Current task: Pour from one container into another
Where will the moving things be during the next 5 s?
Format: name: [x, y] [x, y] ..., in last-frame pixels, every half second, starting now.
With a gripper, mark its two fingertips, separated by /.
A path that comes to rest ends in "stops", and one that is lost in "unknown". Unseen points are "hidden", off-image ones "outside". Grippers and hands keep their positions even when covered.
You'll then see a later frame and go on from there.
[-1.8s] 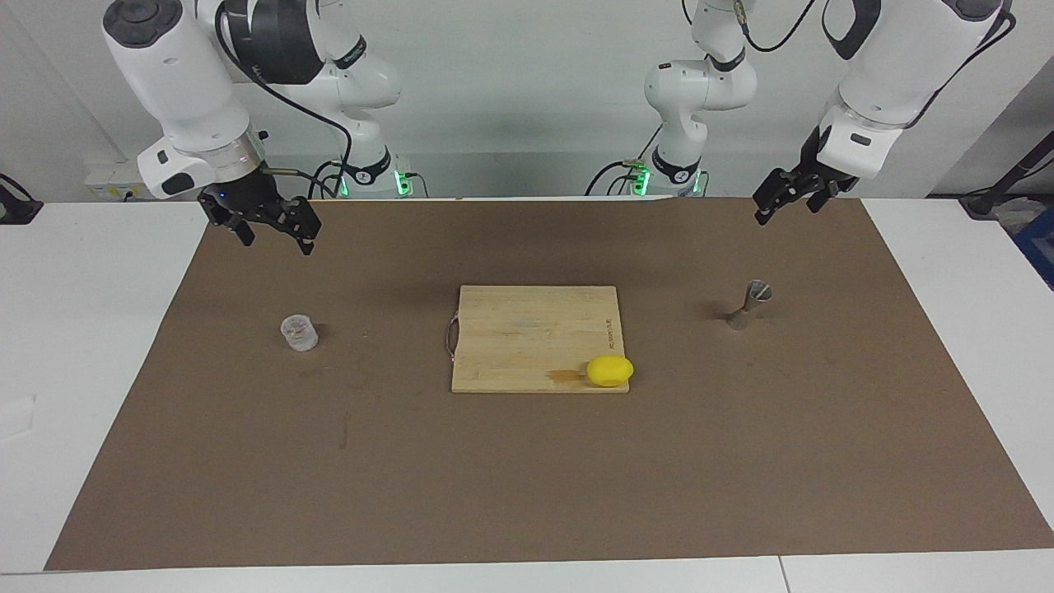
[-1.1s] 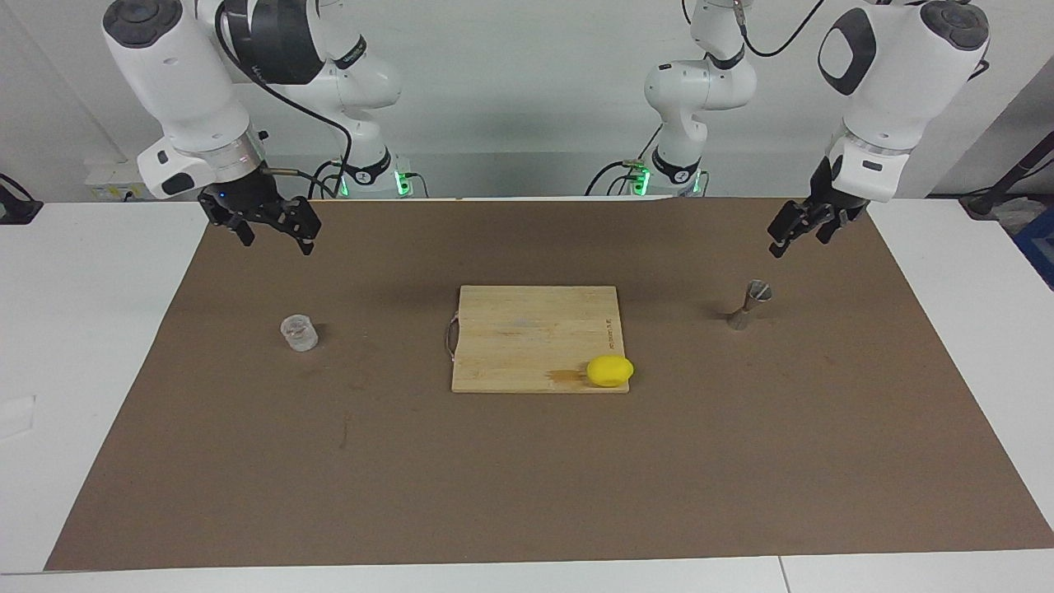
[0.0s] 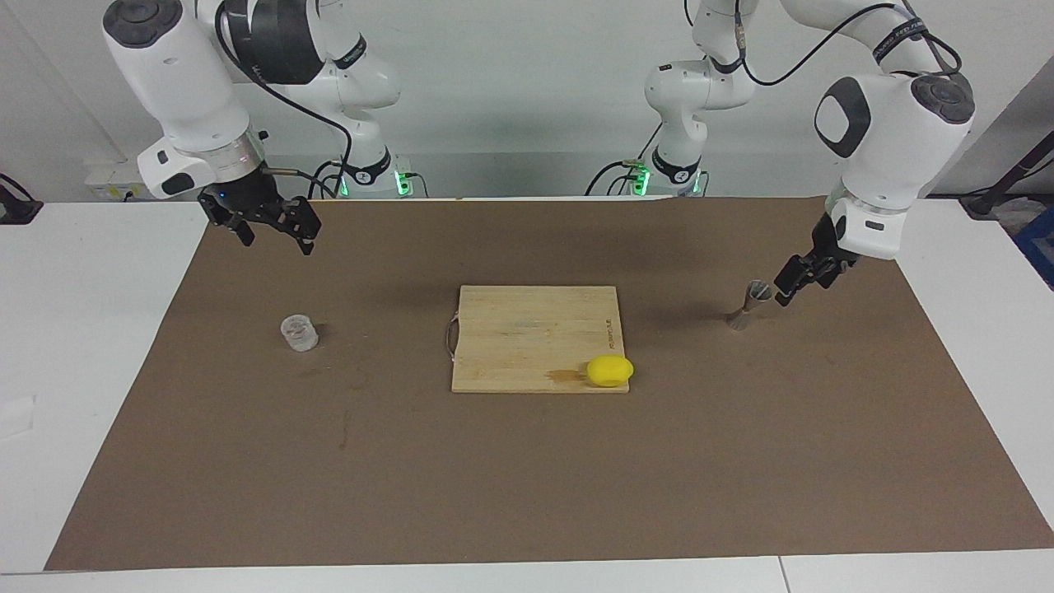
robot's left gripper: [785, 301]/[824, 284] [779, 307]/[816, 291] [734, 292]/[774, 279] [711, 286]/[747, 275] [737, 272]/[773, 276] [788, 258]/[825, 282] [788, 260]/[821, 292] [776, 264]/[800, 304] [789, 258]/[810, 299] [776, 270]/[795, 308] [760, 282]/[780, 320]

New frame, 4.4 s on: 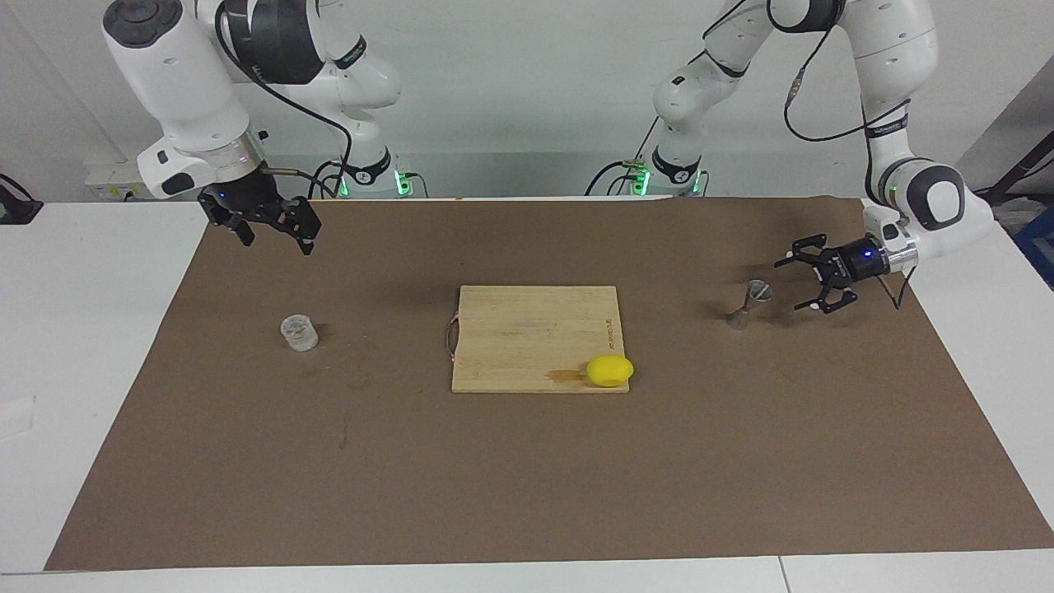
robot's left gripper: [779, 267]/[799, 306] [762, 282]/[782, 319] [740, 284]/[757, 321] [733, 286]/[751, 324] [736, 288]/[755, 325] [736, 285]/[755, 323] [738, 285]/[757, 324] [738, 288]/[755, 321] [740, 298]/[748, 314] [744, 302]/[748, 311] [733, 304]/[737, 314]

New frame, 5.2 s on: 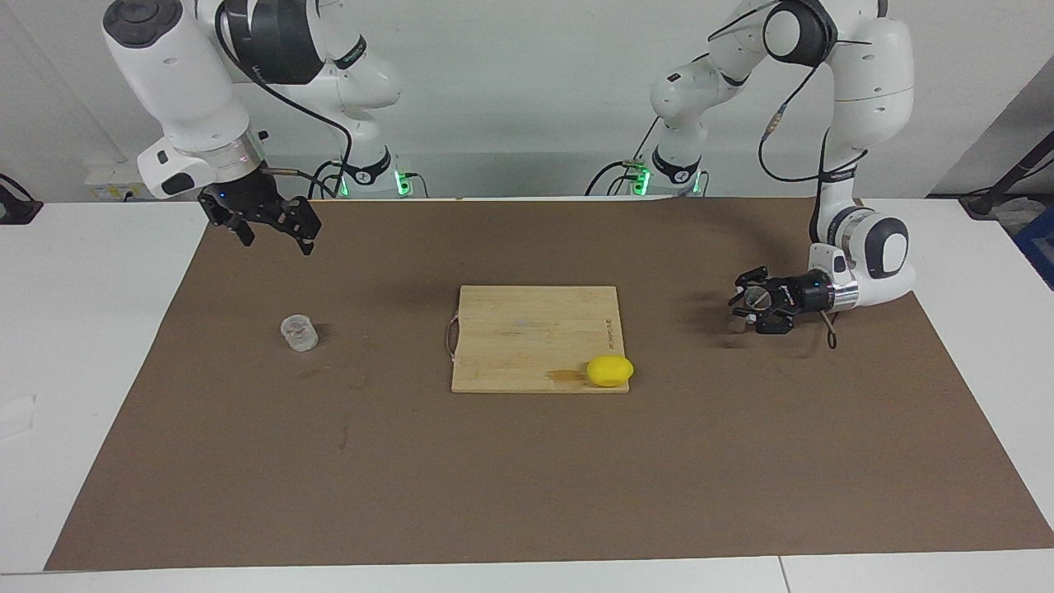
metal jigger: [748, 308] [694, 301] [646, 291] [605, 293] [561, 300] [543, 304] [529, 309] [526, 317] stops
robot's left gripper: [719, 303]/[723, 313] [673, 292]/[676, 301] [638, 275]/[640, 284] [562, 287]/[565, 298] [528, 295]/[533, 307] [512, 303]/[517, 313] [503, 311]/[506, 320] [501, 320]/[504, 327] [497, 320]/[500, 327] [496, 308]/[508, 337] [505, 297]/[520, 337]

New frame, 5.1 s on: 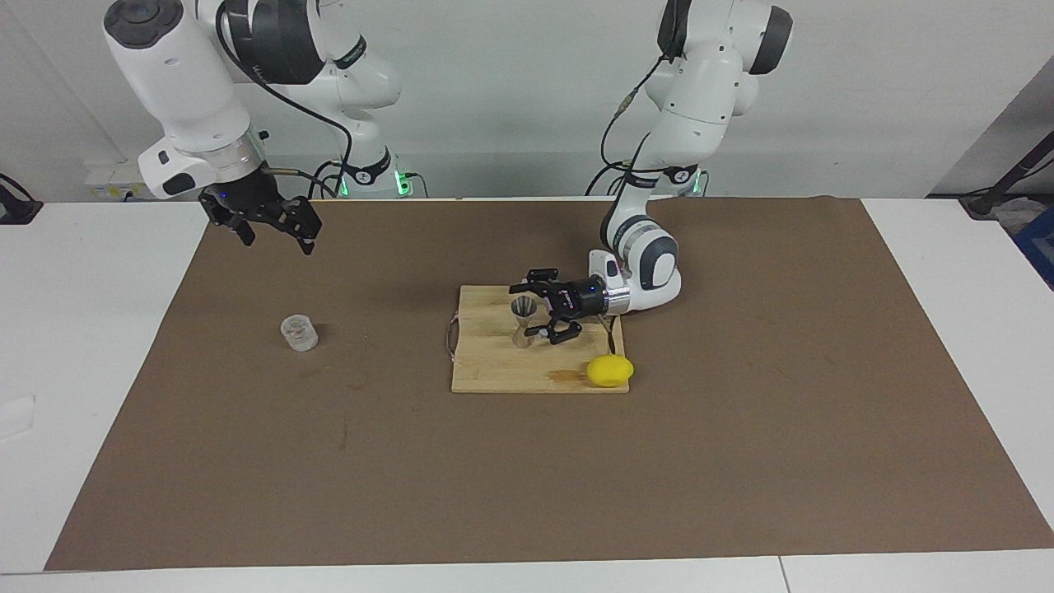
robot's left gripper: [511, 295]/[527, 334] [558, 267]/[573, 304] [645, 233]/[655, 269] [762, 200]/[767, 240] [819, 177]/[828, 221] [820, 155]/[846, 199] [810, 144]/[857, 175] [833, 138]/[889, 163] [836, 137]/[892, 162] [858, 108]/[921, 129] [856, 93]/[919, 113]
robot's right gripper: [252, 241]/[307, 249] [255, 237]/[309, 245] [255, 236]/[307, 249] [271, 261]/[304, 285] [251, 296]/[264, 329] [247, 317]/[239, 356] [258, 322]/[243, 361] [276, 320]/[264, 355] [301, 319]/[291, 352] [308, 322]/[298, 355] [313, 329]/[305, 353]

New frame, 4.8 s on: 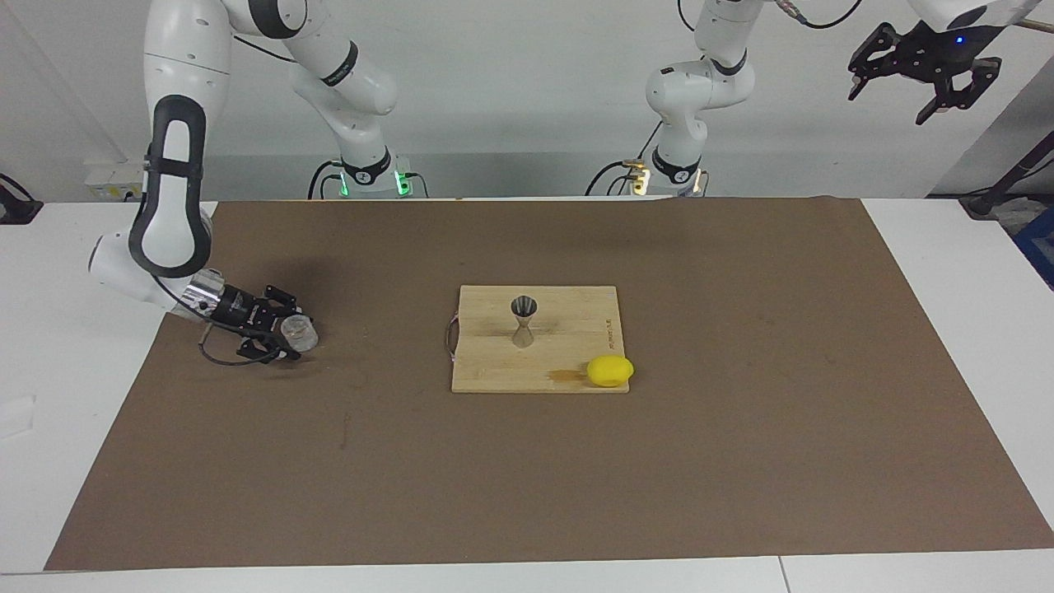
small clear glass: [300, 333] [298, 334] [328, 327] [366, 319] [389, 314] [430, 312] [473, 307] [497, 307] stops
robot's left gripper: [856, 93]/[919, 114] [857, 95]/[920, 116] [853, 126]/[915, 148] [845, 161]/[904, 184] [833, 189]/[889, 213] [818, 220]/[871, 245] [821, 238]/[874, 261] [810, 211]/[860, 233] [793, 225]/[842, 246] [779, 243]/[827, 263] [779, 253]/[828, 273]
robot's right gripper: [311, 325]/[301, 357] [313, 331]/[307, 351] [340, 321]/[334, 343] [385, 314]/[381, 337] [401, 311]/[400, 334] [430, 310]/[430, 332] [480, 304]/[480, 326] [496, 305]/[497, 326] [501, 307]/[503, 328] stops

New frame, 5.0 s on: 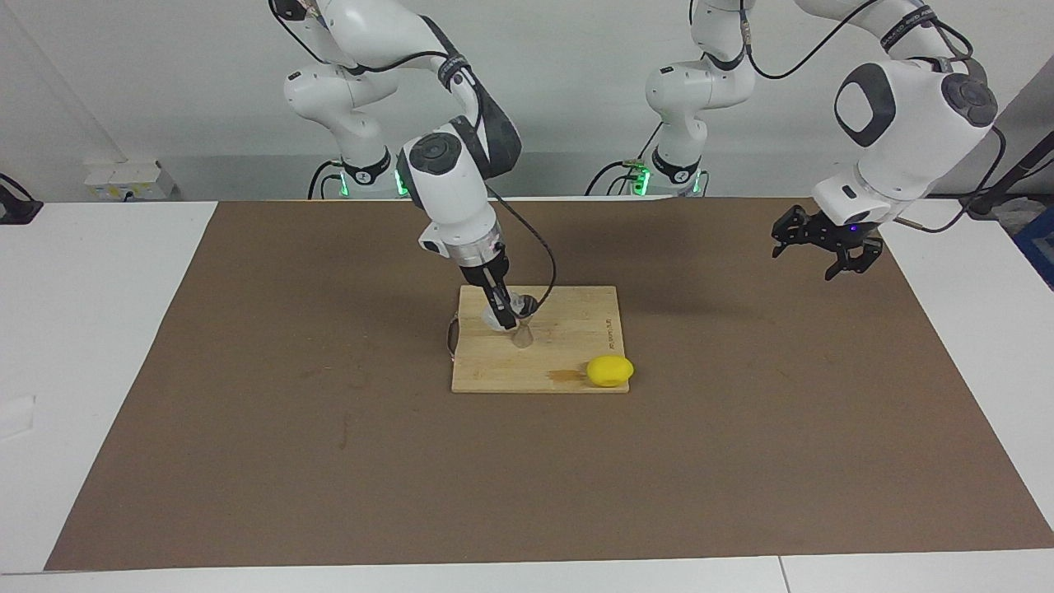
small clear glass: [502, 313] [499, 314] [497, 313] [496, 314] [500, 313] [495, 316] [451, 325] [389, 331] [322, 335] [314, 338] [312, 339]
robot's left gripper: [779, 254]/[828, 274] [781, 257]/[831, 276] [789, 256]/[839, 274] [830, 240]/[888, 257] [863, 207]/[925, 222] [841, 209]/[903, 227] [821, 211]/[883, 230] stops
robot's right gripper: [504, 307]/[510, 325] [499, 309]/[508, 327] [497, 308]/[507, 325] [496, 309]/[504, 327] [501, 307]/[507, 326] [499, 310]/[502, 330] [464, 324]/[462, 346] [374, 328]/[369, 350] [328, 328]/[324, 350] stops

